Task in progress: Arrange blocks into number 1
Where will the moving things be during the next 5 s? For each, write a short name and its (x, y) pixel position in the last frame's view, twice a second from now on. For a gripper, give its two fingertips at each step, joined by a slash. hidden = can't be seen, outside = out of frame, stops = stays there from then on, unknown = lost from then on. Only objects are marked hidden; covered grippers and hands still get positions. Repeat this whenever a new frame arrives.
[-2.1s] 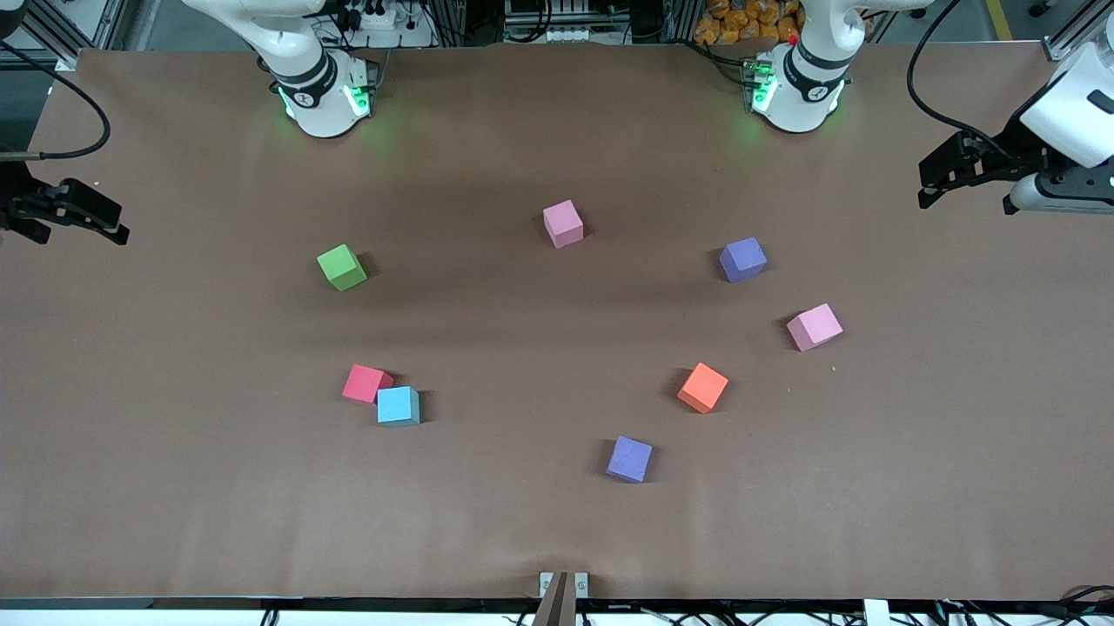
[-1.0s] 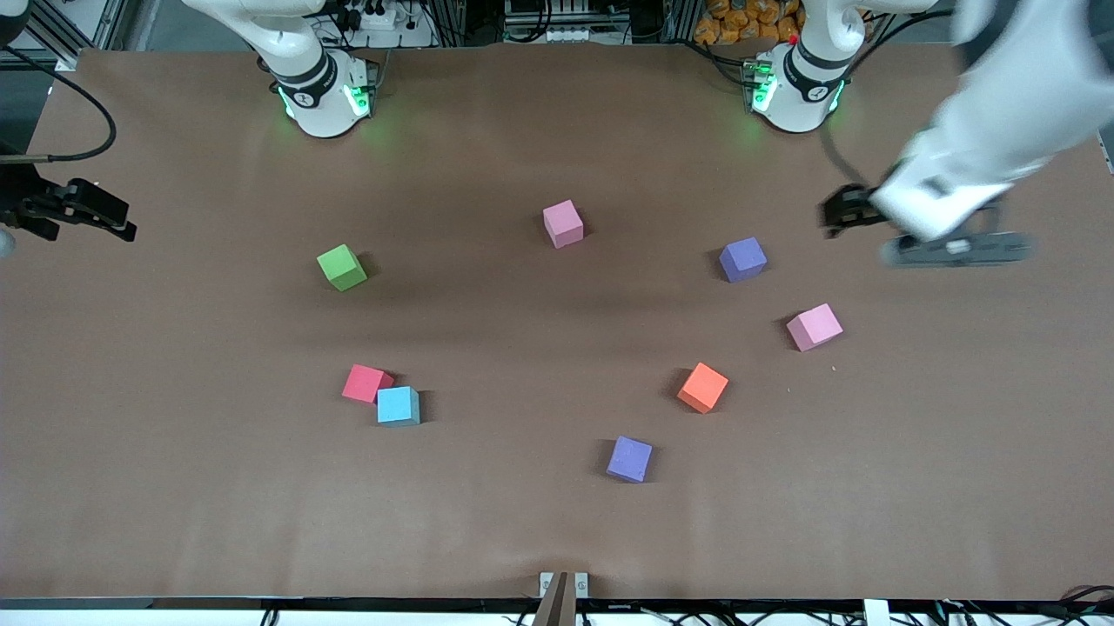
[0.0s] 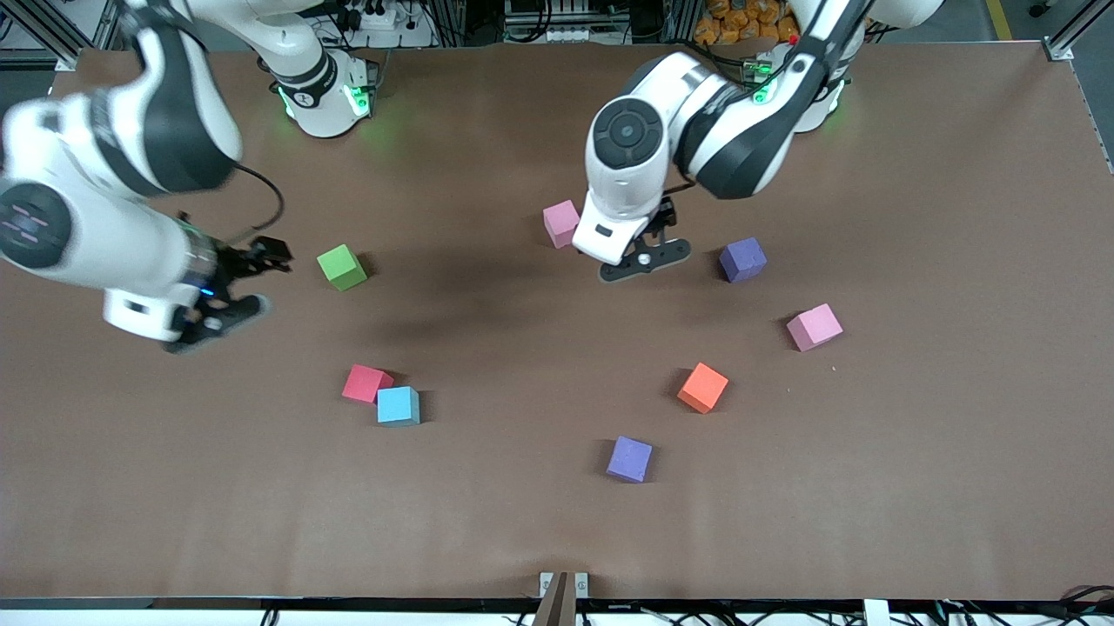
pink block: (562, 223) (562, 223) (562, 223) (562, 223) (562, 223) (562, 227) (555, 253) (553, 269) (553, 279) stops
red block: (367, 384) (367, 384) (367, 384) (367, 384) (368, 384) (371, 382) (365, 381) (333, 378) (295, 375) (289, 374) (278, 377)
robot's left gripper: (597, 250)/(649, 234) (562, 249)/(605, 227) (551, 244)/(589, 221) (543, 236)/(580, 215) (544, 231)/(580, 212) (548, 231)/(572, 221) (543, 254)/(569, 253) (540, 270)/(566, 271) (541, 277)/(566, 279) (536, 280)/(565, 282) (529, 284)/(573, 285)
robot's right gripper: (231, 294)/(284, 266) (289, 352)/(323, 310) (328, 382)/(352, 337) (349, 397)/(370, 353) (354, 404)/(371, 360) (361, 403)/(372, 365) (358, 400)/(367, 371) (326, 394)/(336, 364) (284, 389)/(297, 358) (273, 388)/(288, 356) (259, 391)/(276, 359)

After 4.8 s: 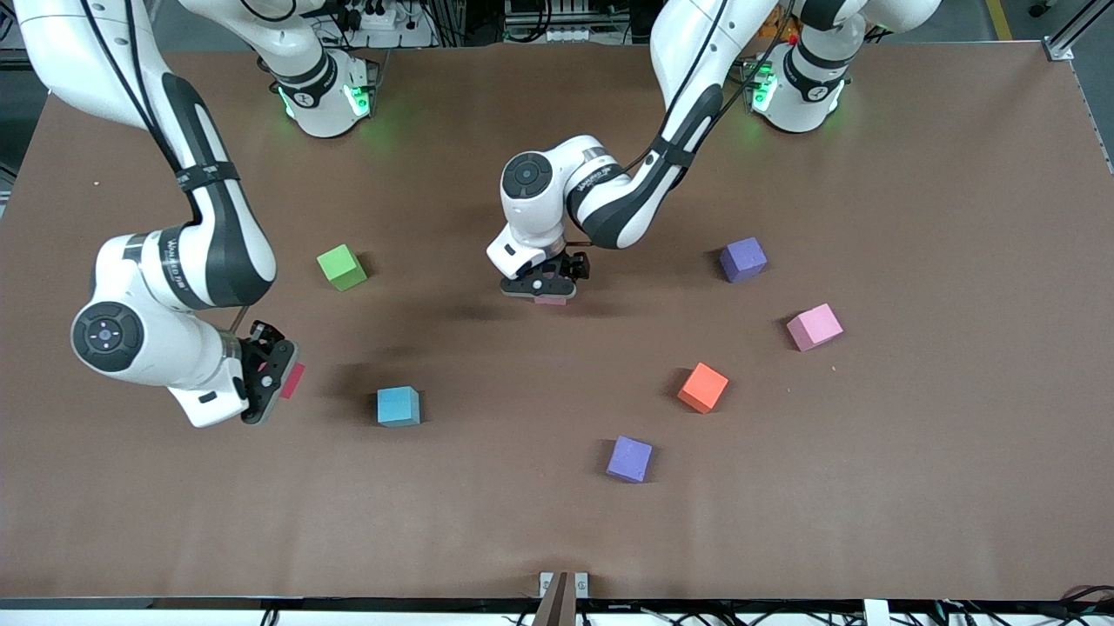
red block: (280, 376) (274, 380) (296, 378) (384, 348) (460, 338) (510, 328) (536, 318) (550, 313) stops
robot's left gripper: (527, 280)/(571, 282) (562, 320)/(611, 315) (650, 378)/(698, 363) (671, 386)/(708, 355) (687, 398)/(712, 360) (691, 410)/(713, 370) (689, 408)/(710, 369) (693, 402)/(708, 377) (690, 401)/(707, 378) (692, 394)/(713, 372) (674, 367)/(698, 347)
robot's right gripper: (264, 389)/(280, 357) (257, 393)/(274, 362) (279, 387)/(303, 359) (370, 353)/(401, 335) (446, 335)/(478, 328) (502, 327)/(533, 326) (520, 319)/(550, 320) (532, 316)/(562, 316) stops

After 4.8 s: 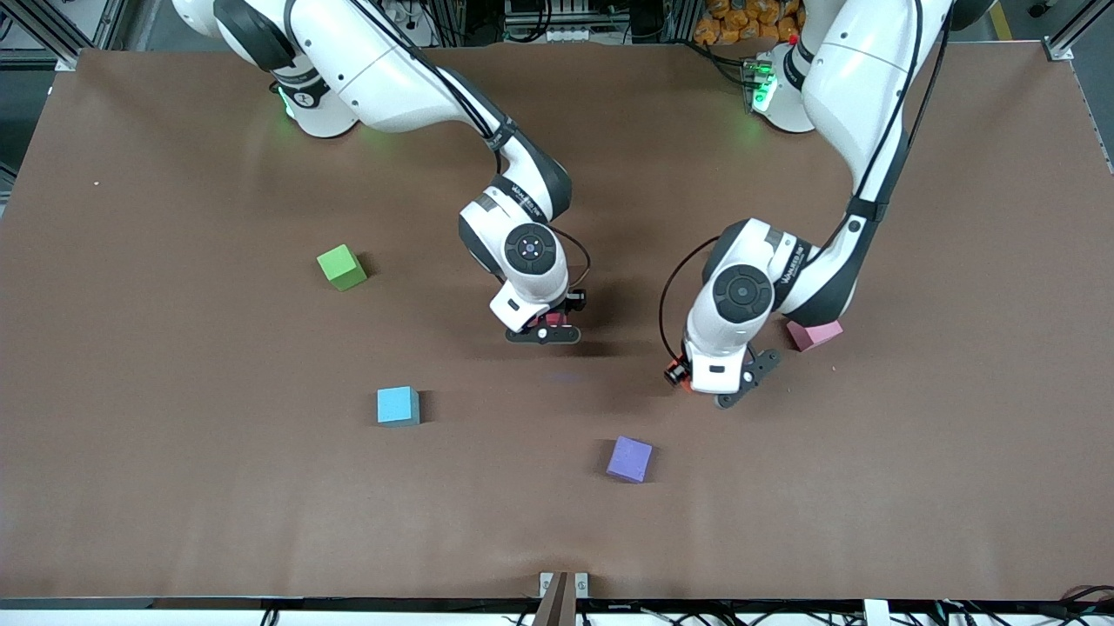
orange block: (693, 369) hidden hidden hidden hidden (554, 226) (550, 228) (548, 233) (549, 238) (550, 243) (552, 248)
robot's left gripper: (679, 378)/(702, 357) (666, 351)/(692, 333) (633, 325)/(661, 310) (582, 269)/(611, 258) (549, 220)/(577, 212) (538, 225)/(568, 221) (533, 226)/(562, 223) (532, 232)/(560, 230) (536, 241)/(565, 239) (536, 246)/(564, 245) (533, 251)/(575, 250)
robot's right gripper: (534, 310)/(563, 310) (522, 315)/(566, 315) (480, 333)/(530, 339) (383, 355)/(439, 359) (344, 361)/(401, 360) (302, 372)/(360, 366) (250, 373)/(309, 363) (229, 369)/(289, 359) (200, 370)/(261, 359) (143, 350)/(209, 343) (236, 380)/(295, 379)

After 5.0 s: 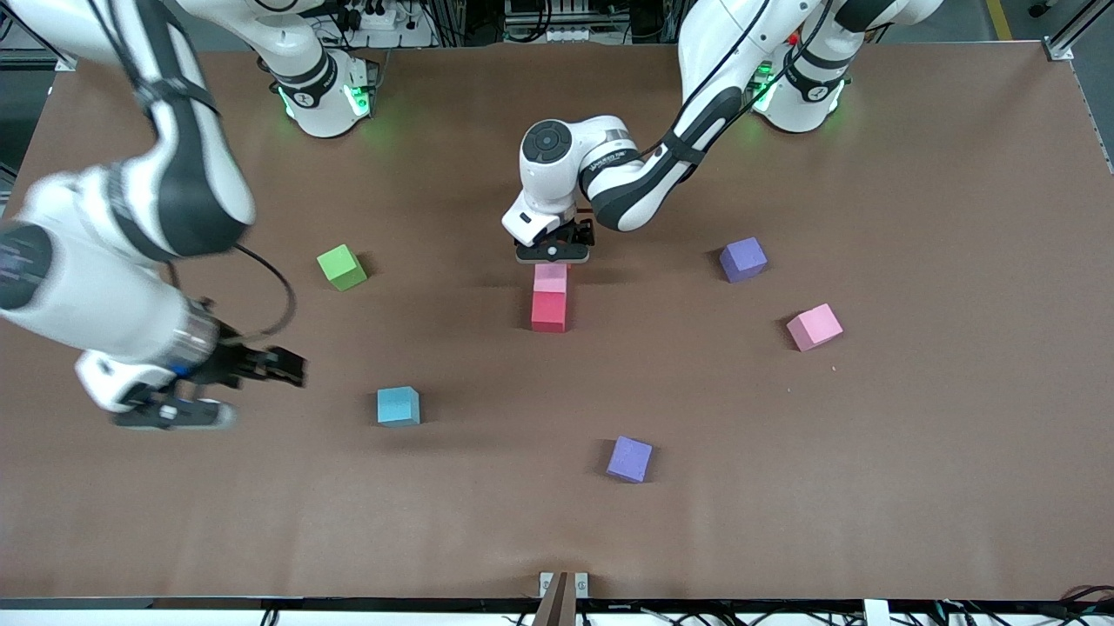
light blue block: (399, 405) (399, 405) (399, 405) (399, 405) (399, 405) (399, 405) (405, 404) (420, 403) (453, 395) (491, 379) (516, 363)
pink block: (813, 327) (813, 327) (813, 327) (813, 327) (813, 327) (813, 327) (813, 327) (813, 327) (813, 332) (810, 338) (788, 335)
robot's left gripper: (532, 251)/(575, 250) (534, 250)/(578, 248) (565, 280)/(612, 271) (651, 324)/(695, 304) (744, 328)/(786, 305) (806, 328)/(848, 307) (799, 329)/(840, 311) (789, 329)/(830, 312) (793, 329)/(823, 320) (798, 336)/(827, 327) (771, 329)/(802, 323)
robot's right gripper: (243, 383)/(302, 382) (337, 412)/(387, 413) (368, 412)/(416, 413) (377, 411)/(424, 410) (373, 413)/(421, 411) (372, 414)/(419, 411) (382, 416)/(418, 413) (395, 414)/(423, 412) (437, 400)/(465, 402) (483, 379)/(511, 383) (503, 363)/(529, 369)

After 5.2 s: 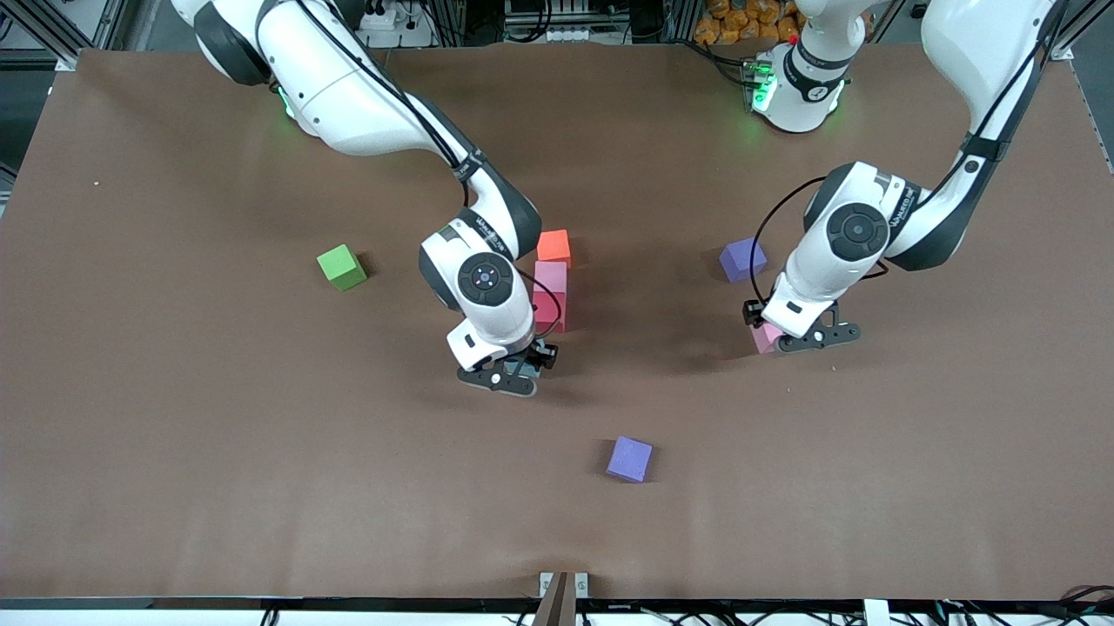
light blue block: (524, 356) (532, 352) (539, 348) (543, 344) stops
pink block: (771, 332) (767, 330) (763, 329) (760, 327) (757, 325) (750, 320) (733, 313) (690, 283) (635, 242) (581, 202) (561, 194)
robot's left gripper: (758, 325)/(789, 319) (747, 321)/(779, 316) (746, 320)/(778, 316) (746, 320)/(777, 315) (741, 316)/(773, 311) (735, 312)/(766, 307) (722, 306)/(754, 301) (665, 271)/(697, 266) (586, 201)/(617, 198) (556, 173)/(585, 174) (546, 184)/(573, 185)
robot's right gripper: (508, 361)/(535, 366) (518, 355)/(545, 360) (523, 351)/(550, 356) (528, 346)/(555, 350) (529, 345)/(557, 350) (519, 347)/(564, 355) (478, 362)/(530, 370) (351, 346)/(414, 357) (207, 297)/(278, 306) (146, 265)/(218, 267) (86, 247)/(155, 248)

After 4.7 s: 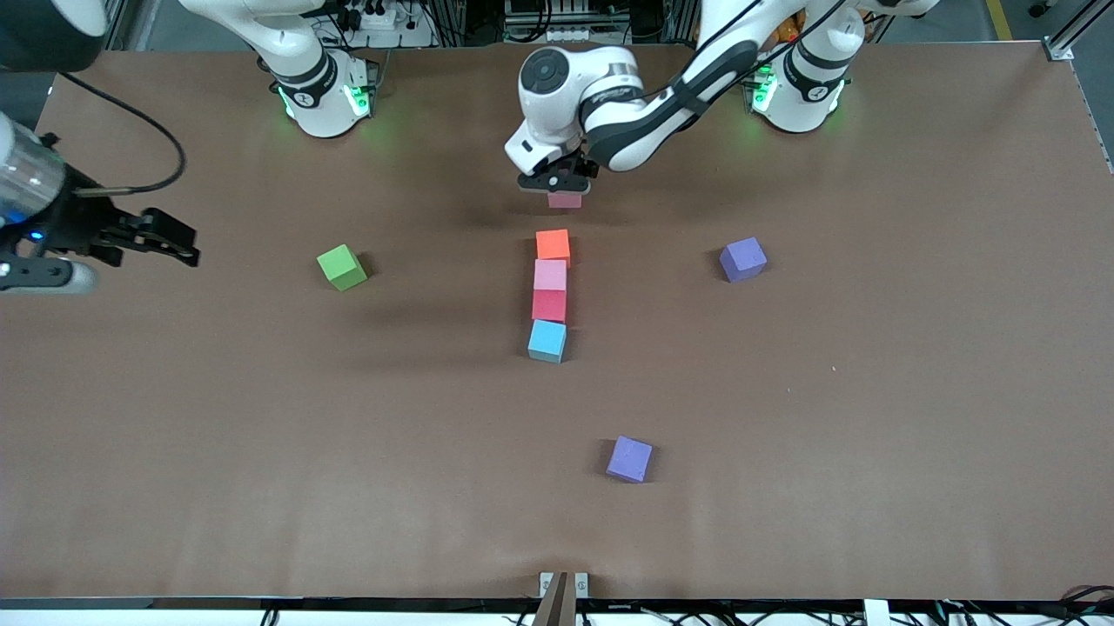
pink block: (564, 190) (560, 197) (555, 204) (554, 212) (554, 220) (554, 223) hidden (554, 223) stops
robot's left gripper: (551, 178)/(580, 180) (545, 186)/(572, 188) (544, 197)/(571, 198) (542, 205)/(569, 206) (541, 214)/(568, 215) (532, 216)/(574, 217) (537, 225)/(583, 223) (612, 288)/(663, 276) (720, 356)/(773, 337) (791, 363)/(848, 344) (828, 337)/(887, 324)
robot's right gripper: (126, 260)/(197, 260) (67, 244)/(136, 246) (27, 229)/(102, 233) stops

